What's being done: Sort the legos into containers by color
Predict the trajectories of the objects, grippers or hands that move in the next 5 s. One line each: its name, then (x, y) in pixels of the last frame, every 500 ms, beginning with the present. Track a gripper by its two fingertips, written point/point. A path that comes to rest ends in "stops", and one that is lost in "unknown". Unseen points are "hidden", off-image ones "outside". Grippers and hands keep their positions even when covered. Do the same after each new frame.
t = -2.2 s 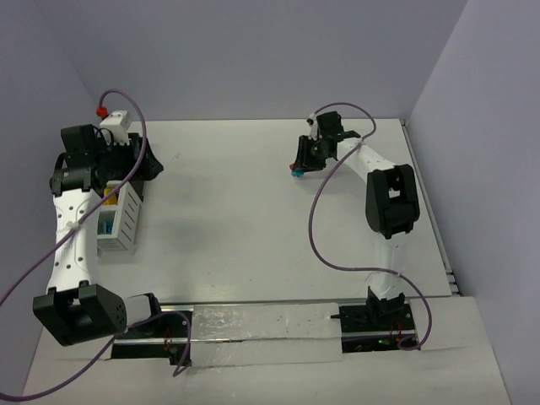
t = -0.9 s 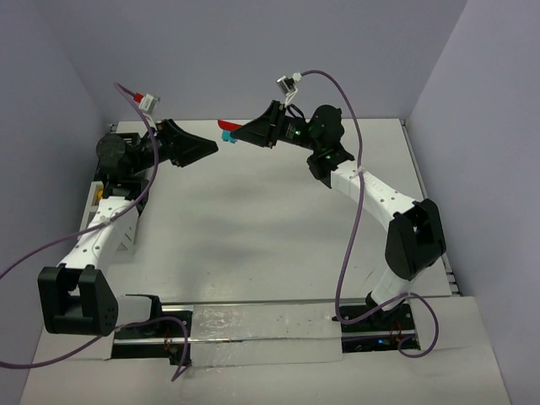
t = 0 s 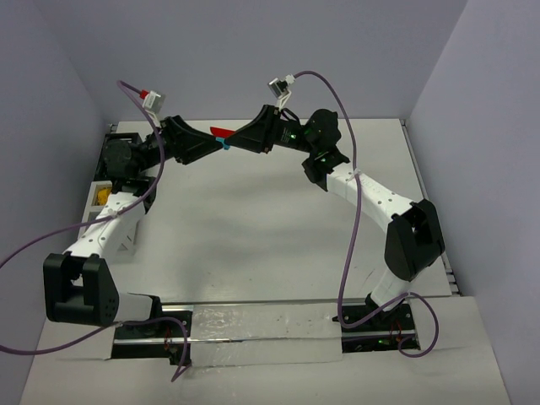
red lego brick: (224, 132) (224, 132) (230, 153) (235, 160) (237, 164) (247, 146) (261, 131) (263, 139) (264, 142) (264, 143) (245, 154)
teal lego brick: (223, 143) (223, 143) (226, 162) (230, 170) (232, 173) (219, 188) (151, 185) (102, 206) (97, 218) (104, 228) (105, 230)
robot's left gripper: (223, 139)/(221, 142) (224, 140)/(222, 141) (226, 158)/(226, 161) (231, 163)/(231, 168) (232, 168)/(232, 172) (224, 179)/(225, 185) (147, 179)/(155, 181) (93, 207)/(105, 205) (90, 218)/(102, 216) (87, 220)/(112, 217) (133, 149)/(148, 146)
robot's right gripper: (224, 139)/(224, 138) (223, 139)/(224, 137) (232, 141)/(235, 136) (232, 168)/(235, 159) (232, 167)/(233, 162) (237, 156)/(238, 153) (257, 132)/(259, 129) (259, 140)/(262, 137) (260, 143)/(264, 140) (261, 146)/(265, 141) (244, 159)/(248, 150)

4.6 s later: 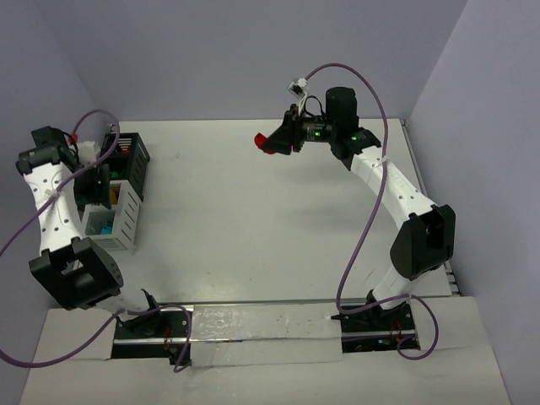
red lego brick: (264, 143) (240, 157) (224, 170) (219, 171) (215, 171) (189, 148) (107, 141) (105, 136) (118, 136) (121, 144) (117, 151)
robot's left gripper: (85, 208)/(110, 205) (153, 152)/(164, 148) (197, 159)/(201, 159) (209, 161)/(213, 162) (216, 167)/(218, 167) (187, 142)/(189, 142) (103, 137)/(109, 137) (99, 131)/(106, 131) (114, 133)/(120, 132) (110, 139)/(128, 137) (101, 107)/(124, 107)
robot's right gripper: (260, 146)/(264, 142) (237, 162)/(241, 152) (221, 177)/(224, 165) (218, 178)/(221, 166) (210, 177)/(214, 164) (210, 180)/(223, 148) (236, 171)/(253, 145) (243, 167)/(262, 144) (246, 165)/(264, 143) (247, 165)/(266, 143) (263, 149)/(286, 133)

